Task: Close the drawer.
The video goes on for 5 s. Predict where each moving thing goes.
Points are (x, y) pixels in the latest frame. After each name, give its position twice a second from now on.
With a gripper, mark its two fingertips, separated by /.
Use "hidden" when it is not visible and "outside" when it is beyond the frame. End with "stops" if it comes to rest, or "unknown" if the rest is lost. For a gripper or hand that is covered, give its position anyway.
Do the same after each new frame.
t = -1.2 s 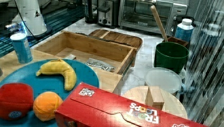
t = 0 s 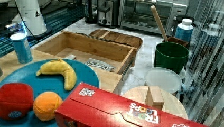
wooden drawer with black handle: (87, 55) (87, 55) (87, 55) (87, 55) (87, 55) (86, 56) (83, 58) (77, 64) (71, 69) hidden hidden
black robot gripper: outside outside (121, 16)/(123, 15) (116, 25)/(118, 24) (108, 40)/(109, 39) (107, 41)/(109, 40) (105, 44)/(107, 43) (100, 49)/(102, 48) (95, 54)/(97, 53) (91, 59)/(93, 58) (86, 64)/(89, 62)

